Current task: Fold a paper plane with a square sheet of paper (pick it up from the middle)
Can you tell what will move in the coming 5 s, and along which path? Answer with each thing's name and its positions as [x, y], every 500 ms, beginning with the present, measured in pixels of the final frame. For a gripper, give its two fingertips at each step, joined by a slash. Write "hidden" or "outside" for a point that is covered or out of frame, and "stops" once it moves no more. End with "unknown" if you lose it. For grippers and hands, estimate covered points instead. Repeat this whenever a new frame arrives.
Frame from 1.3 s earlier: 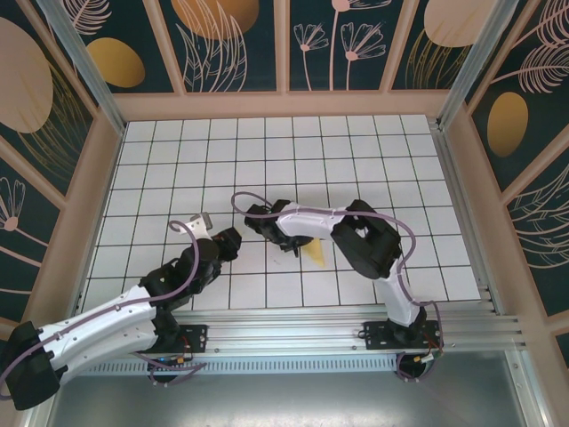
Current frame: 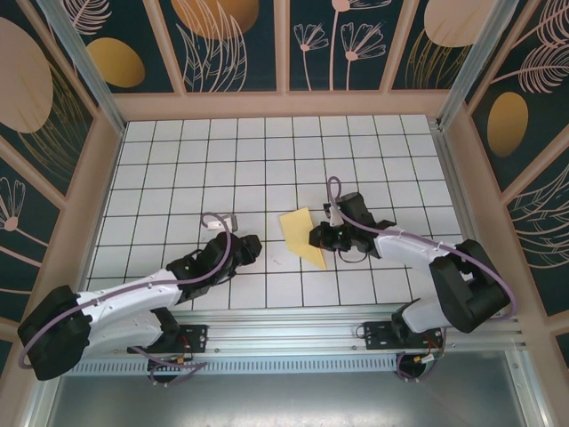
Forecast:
robot's left gripper: [250, 242]/[257, 240] [259, 242]/[267, 240] [262, 242]/[270, 239] [274, 246]/[284, 243] [284, 248]/[295, 242] [296, 245]/[306, 239] [304, 239]/[308, 238] [301, 235]/[301, 235] stops
robot's right gripper: [309, 240]/[311, 240] [307, 241]/[308, 241] [311, 246]/[313, 246] [319, 246]/[320, 247] [320, 246]/[321, 246] [322, 245]/[323, 246] [322, 245]/[324, 246] [328, 232]/[335, 233] [311, 250]/[322, 244] stops

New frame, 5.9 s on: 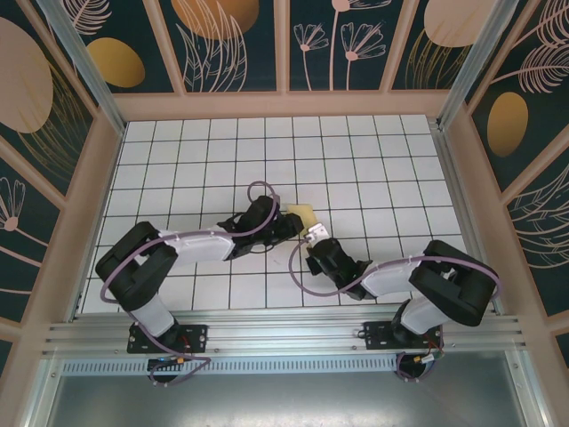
yellow folded paper: [306, 229] [304, 229] [299, 232] [299, 230] [298, 229] [297, 231] [295, 232] [291, 234] [286, 237] stops
robot's left gripper: [291, 230]/[301, 225] [279, 228]/[290, 222] [284, 228]/[297, 222] [290, 229]/[300, 224] [295, 230]/[296, 230] [295, 231]/[296, 230] [294, 232]/[297, 230] [284, 227]/[294, 221] [272, 231]/[280, 226] [280, 233]/[286, 229] [281, 233]/[288, 228]
robot's right gripper: [313, 245]/[313, 244] [309, 243]/[309, 243] [303, 247]/[303, 247] [302, 248]/[302, 248] [301, 248]/[305, 246] [301, 252]/[310, 245] [305, 248]/[307, 246] [302, 249]/[302, 248] [296, 252]/[296, 252] [291, 251]/[291, 251] [287, 251]/[288, 251]

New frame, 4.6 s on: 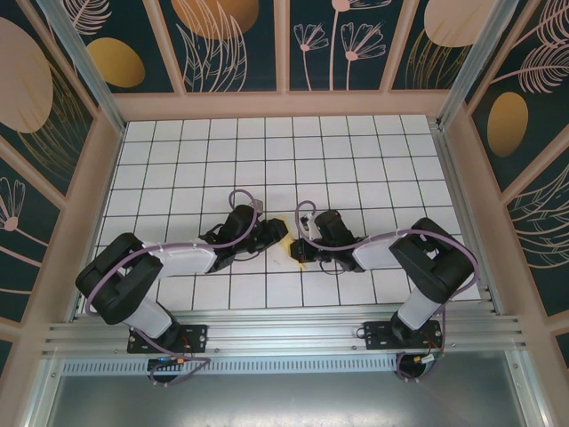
robot's right gripper: [290, 250]/[290, 250] [287, 252]/[288, 252] [285, 252]/[289, 253] [288, 252]/[292, 252] [291, 253]/[291, 253] [289, 255]/[289, 255] [288, 255]/[288, 255] [287, 259]/[288, 259] [281, 262]/[285, 262] [283, 262]/[289, 261] [286, 265]/[286, 265]

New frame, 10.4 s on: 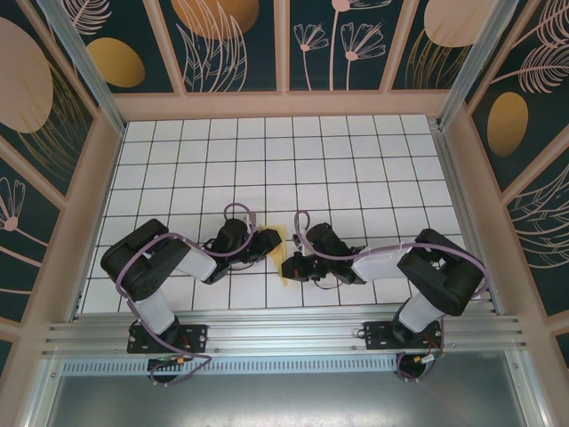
robot's left gripper: [277, 244]/[282, 239] [277, 243]/[282, 239] [277, 244]/[282, 239] [277, 243]/[282, 239] [277, 243]/[282, 239] [277, 243]/[283, 239] [278, 243]/[283, 238] [280, 242]/[287, 237] [277, 233]/[284, 228] [275, 221]/[282, 216] [271, 205]/[280, 201]
robot's right gripper: [280, 273]/[281, 273] [280, 277]/[280, 277] [276, 280]/[276, 280] [276, 282]/[276, 282] [272, 283]/[272, 283] [275, 280]/[276, 280] [273, 270]/[273, 270] [277, 273]/[277, 273] [279, 275]/[280, 275] [282, 276]/[282, 276] [285, 277]/[285, 278]

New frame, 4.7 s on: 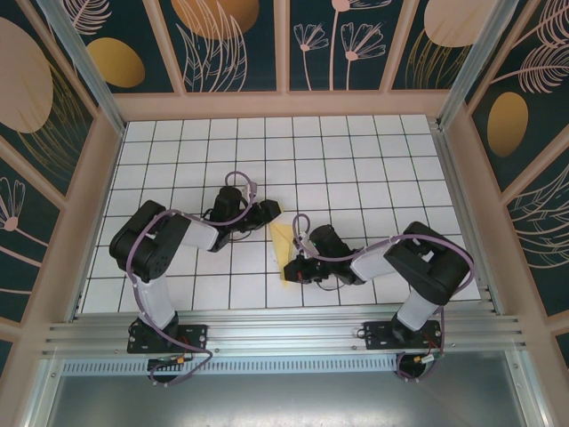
robot's left gripper: [274, 214]/[282, 209] [265, 197]/[273, 193] [274, 228]/[277, 226] [275, 236]/[278, 234] [273, 226]/[275, 225] [265, 212]/[270, 210] [259, 217]/[270, 212] [260, 241]/[273, 236] [258, 252]/[259, 251] stops
robot's right gripper: [283, 277]/[283, 277] [286, 277]/[286, 277] [284, 276]/[284, 276] [284, 276]/[284, 276] [284, 276]/[284, 276] [283, 275]/[284, 275] [301, 232]/[307, 234] [308, 245]/[315, 247] [284, 250]/[292, 251] [278, 251]/[287, 251] [271, 253]/[280, 252]

